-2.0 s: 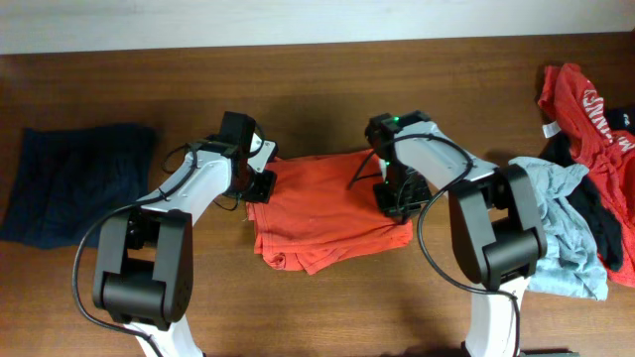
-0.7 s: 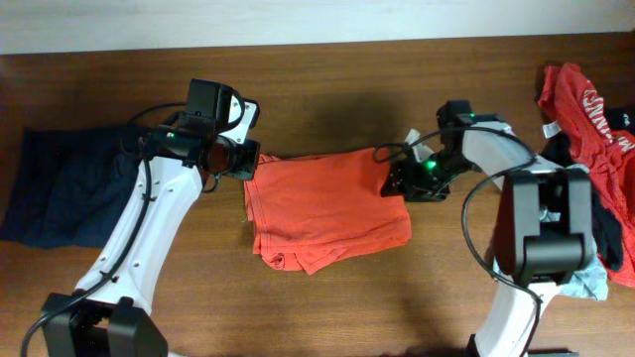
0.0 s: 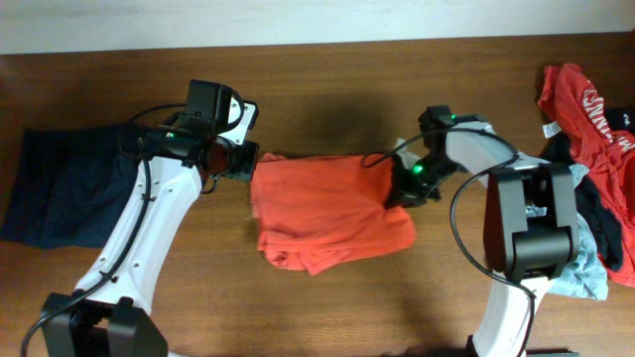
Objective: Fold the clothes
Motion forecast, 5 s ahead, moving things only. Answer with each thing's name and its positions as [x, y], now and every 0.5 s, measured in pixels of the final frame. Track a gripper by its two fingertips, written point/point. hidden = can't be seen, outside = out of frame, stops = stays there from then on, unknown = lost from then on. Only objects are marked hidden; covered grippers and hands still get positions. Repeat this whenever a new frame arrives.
orange-red shirt: [330, 211] [405, 184] [395, 187] [387, 192] [384, 191] [380, 190] [379, 191] [380, 195] [381, 200] stops
robot's left gripper: [232, 156]/[253, 160] [225, 152]/[249, 157] [224, 152]/[249, 157] [224, 152]/[249, 157] [221, 151]/[248, 156] [230, 133]/[259, 140] [337, 142]/[337, 142] [353, 169]/[353, 169] [328, 157]/[328, 157] [351, 157]/[351, 157] [354, 178]/[354, 178]
robot's right gripper: [386, 206]/[389, 206] [446, 153]/[447, 153] [408, 158]/[408, 158] [384, 177]/[385, 177] [352, 199]/[364, 194] [358, 194]/[369, 190] [405, 164]/[405, 164] [381, 220]/[381, 220] [393, 241]/[393, 242] [408, 215]/[408, 215] [427, 244]/[427, 244]

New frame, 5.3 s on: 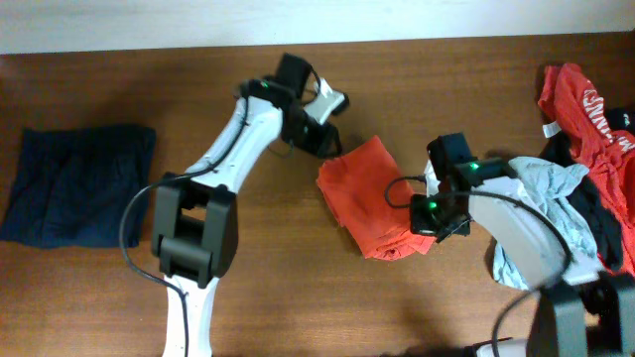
orange-red shirt: [377, 200] [377, 200] [377, 200] [377, 200] [377, 200] [377, 200] [380, 196] [387, 184] [394, 178] [394, 178] [354, 198]
robot's left gripper: [331, 146]/[341, 151] [237, 140]/[273, 135] [216, 155]/[257, 150] [292, 208]/[324, 199] [301, 206]/[334, 199] [276, 179]/[305, 178] [276, 178]/[305, 179] [276, 179]/[305, 180] [277, 170]/[308, 172] [285, 167]/[316, 172] [244, 166]/[275, 163]
robot's right gripper: [420, 231]/[420, 231] [392, 196]/[417, 194] [388, 193]/[416, 192] [384, 189]/[409, 190] [382, 194]/[400, 194] [397, 227]/[398, 227] [403, 226]/[403, 226] [430, 173]/[431, 173] [408, 159]/[408, 159] [395, 183]/[396, 183] [358, 207]/[358, 207]

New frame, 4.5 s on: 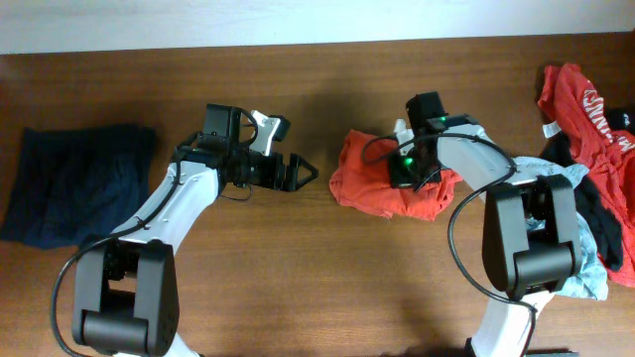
orange-red shirt: [394, 178] [351, 199] [364, 196] [365, 195] [366, 195] [377, 194] [377, 194] [376, 194] [362, 184] [342, 168] [321, 153]
robot's left gripper: [285, 167]/[316, 172] [242, 167]/[273, 163] [271, 175]/[303, 177] [299, 193]/[328, 192] [318, 198]/[338, 193] [333, 195]/[337, 195] [328, 197]/[344, 193] [329, 197]/[345, 193] [336, 194]/[353, 189] [347, 192]/[348, 191] [308, 154]/[310, 154]
robot's right gripper: [394, 184]/[395, 184] [360, 207]/[360, 207] [369, 193]/[370, 193] [378, 177]/[383, 176] [376, 178]/[381, 177] [376, 178]/[381, 177] [380, 178]/[382, 177] [396, 196]/[397, 196] [394, 196]/[394, 196] [395, 197]/[395, 197] [414, 161]/[415, 161]

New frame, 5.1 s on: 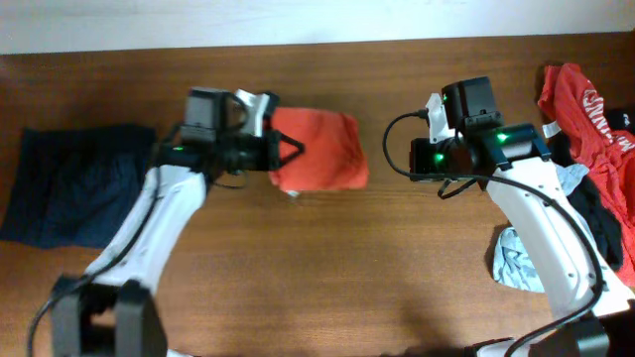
orange-red shirt: [316, 150] [187, 148] [107, 171] [91, 166] [62, 170] [67, 187] [69, 195] [71, 194] [79, 190] [102, 180] [120, 178]
folded navy garment: [79, 185] [79, 185] [73, 187] [67, 190] [65, 191] [65, 191] [65, 191] [65, 191] [71, 188] [96, 178] [117, 174]
robot's left gripper: [295, 145]/[298, 145] [168, 147]/[171, 146] [85, 181]/[89, 179] [68, 175]/[71, 172] [33, 180]/[37, 177] [39, 213]/[44, 208] [13, 240]/[47, 200] [43, 174]/[46, 172] [93, 202]/[93, 202] [140, 178]/[140, 178] [140, 188]/[140, 187]

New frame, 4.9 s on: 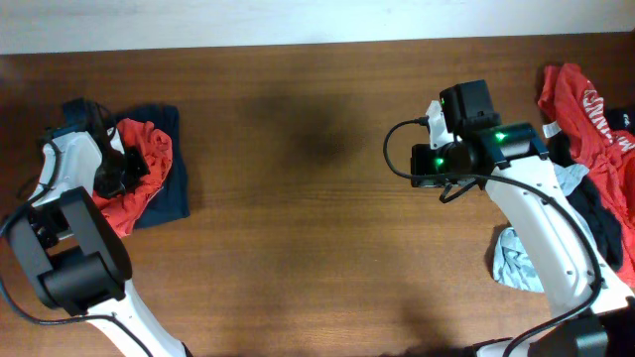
robot's left gripper: [140, 188]/[140, 188] [101, 175]/[134, 160] [105, 131]/[156, 124] [136, 143]/[200, 146] stops
robot's right gripper: [418, 172]/[418, 172] [417, 171]/[418, 171] [419, 166]/[424, 166] [413, 146]/[466, 141] [407, 146]/[458, 142] [402, 154]/[451, 151] [406, 149]/[457, 137] [408, 150]/[460, 137] [398, 154]/[447, 141] [401, 169]/[449, 140] [404, 179]/[452, 147]

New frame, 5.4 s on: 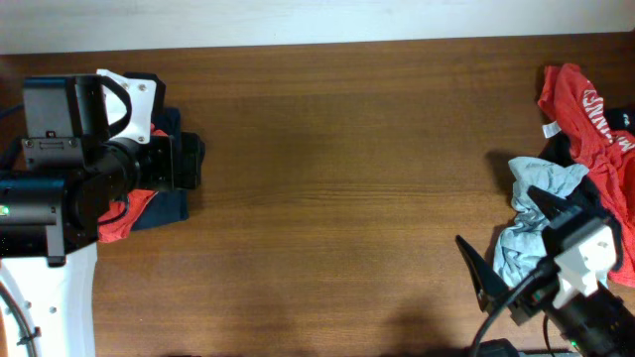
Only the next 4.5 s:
robot's left gripper: [136, 144]/[200, 148] [136, 144]/[200, 148] [136, 145]/[200, 148] [136, 145]/[200, 148] [136, 145]/[200, 148] [136, 145]/[200, 148] [128, 145]/[195, 149] [141, 194]/[201, 195] [158, 233]/[215, 236] [165, 232]/[219, 234]
robot's right gripper: [457, 234]/[524, 187] [463, 239]/[530, 200] [437, 221]/[491, 203] [426, 245]/[475, 228] [421, 246]/[468, 228] stops

